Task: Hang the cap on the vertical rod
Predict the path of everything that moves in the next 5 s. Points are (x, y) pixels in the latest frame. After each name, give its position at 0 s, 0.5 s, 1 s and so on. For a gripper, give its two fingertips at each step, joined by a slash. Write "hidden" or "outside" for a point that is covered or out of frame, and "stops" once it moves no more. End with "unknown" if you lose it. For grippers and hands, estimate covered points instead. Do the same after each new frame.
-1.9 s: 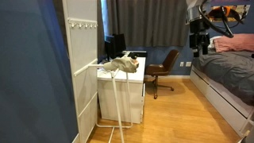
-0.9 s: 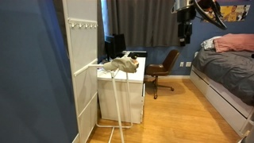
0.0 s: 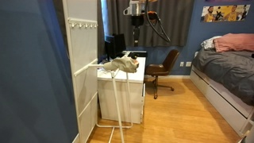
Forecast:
gripper: (137, 43)/(136, 46) (137, 43)/(137, 46) (134, 45)/(133, 48) (130, 51)/(129, 53) (127, 56)/(125, 59) (126, 59)/(124, 62) (125, 62)/(124, 64) (124, 62)/(124, 62) (123, 57)/(123, 57) (122, 56)/(121, 57) (123, 56)/(121, 58)

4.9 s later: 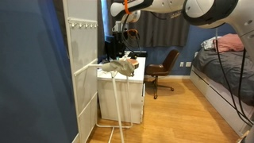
beige cap: (119, 68) (119, 68) (119, 68) (119, 69) (119, 68) (121, 63) (124, 58) (127, 52) (127, 48) (123, 44) (121, 44)
gripper: (123, 56)/(121, 58) (122, 58)/(120, 61) (121, 62)/(119, 65) (121, 64)/(120, 65) (121, 63)/(121, 63) (125, 54)/(125, 54) (128, 47)/(128, 47) (130, 46)/(129, 46) (132, 41)/(131, 42) (127, 39)/(127, 40) (125, 39)/(125, 39)

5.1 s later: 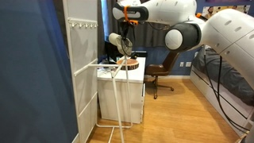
beige cap: (121, 44) (122, 42) (124, 43) (124, 45) (121, 46) (120, 46) (117, 50) (113, 55) (117, 60) (122, 65) (127, 71)
gripper: (125, 39)/(125, 40) (126, 36)/(125, 36) (127, 38)/(127, 38) (127, 38)/(127, 39) (124, 40)/(124, 41) (122, 41)/(122, 41) (120, 44)/(120, 44) (112, 50)/(112, 51) (110, 52)/(110, 52) (107, 50)/(109, 53) (112, 37)/(114, 44)

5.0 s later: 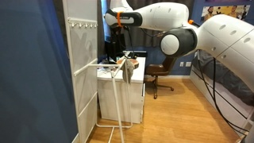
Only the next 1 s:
gripper: (112, 37)/(114, 44) (120, 28)/(118, 34) (125, 24)/(118, 27)

